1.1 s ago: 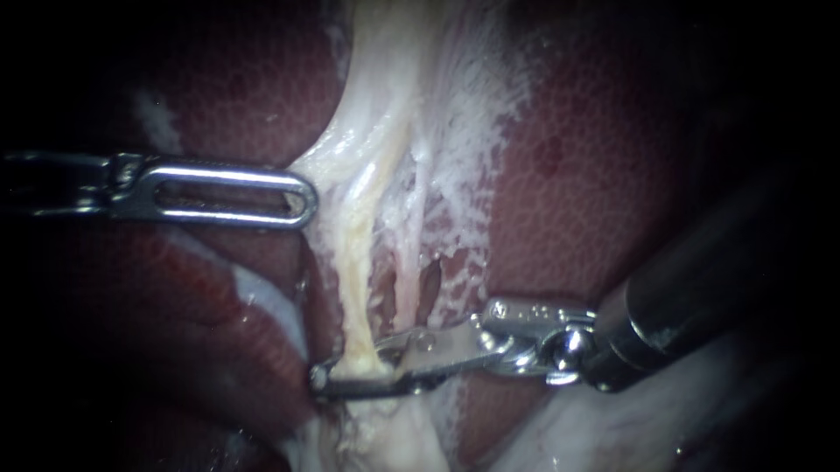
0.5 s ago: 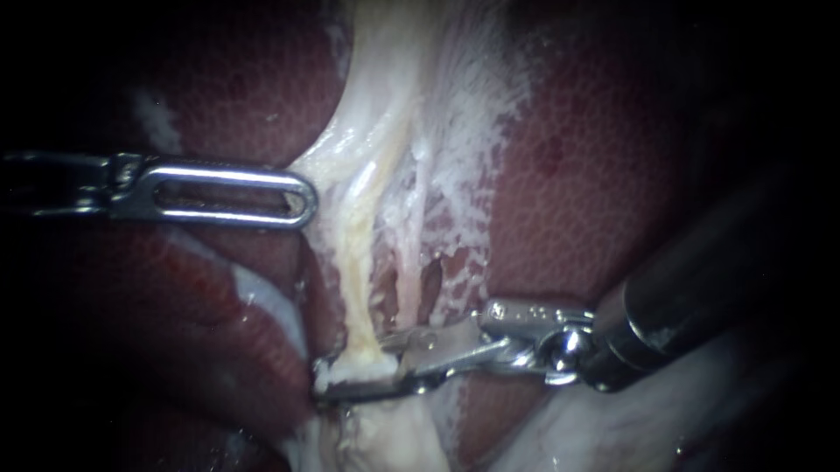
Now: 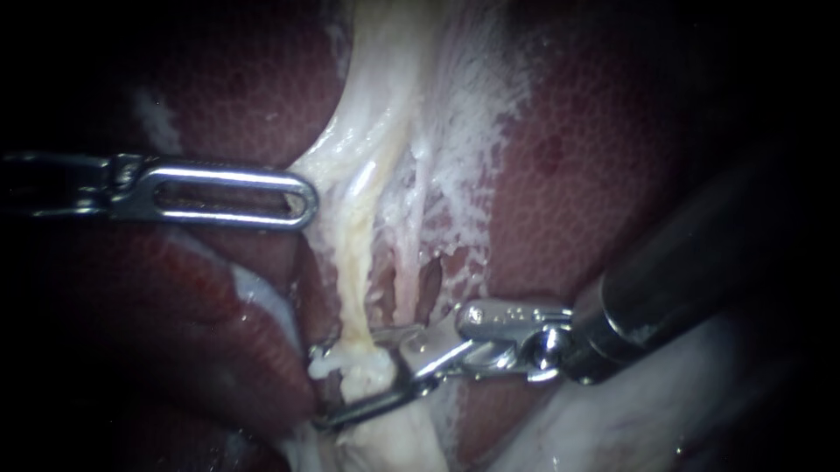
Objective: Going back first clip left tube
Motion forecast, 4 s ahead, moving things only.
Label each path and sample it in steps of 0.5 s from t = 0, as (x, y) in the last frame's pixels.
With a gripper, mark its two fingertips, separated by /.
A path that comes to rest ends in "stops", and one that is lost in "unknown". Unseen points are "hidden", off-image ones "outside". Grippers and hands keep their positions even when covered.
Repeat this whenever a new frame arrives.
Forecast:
white surgical clip: (352, 362) (357, 360) (363, 358) (365, 359) (365, 361) (366, 361) (375, 362) (383, 362) (385, 362)
pale gallbladder with tubes: (375, 147) (375, 147) (375, 147) (375, 147) (375, 147) (375, 147) (386, 153) (397, 159) (399, 160)
left gripper: (316, 202)/(314, 208) (316, 202)/(314, 208) (316, 202)/(314, 208) (316, 202)/(313, 208) (316, 202)/(313, 209) (317, 203)/(315, 210) (345, 217)/(342, 224) (375, 234)/(373, 240) (381, 236)/(378, 243)
right gripper: (312, 353)/(318, 425) (321, 341)/(329, 417) (330, 330)/(341, 408) (382, 307)/(394, 389) (452, 273)/(465, 360) (507, 231)/(523, 327) (519, 223)/(535, 320) stops

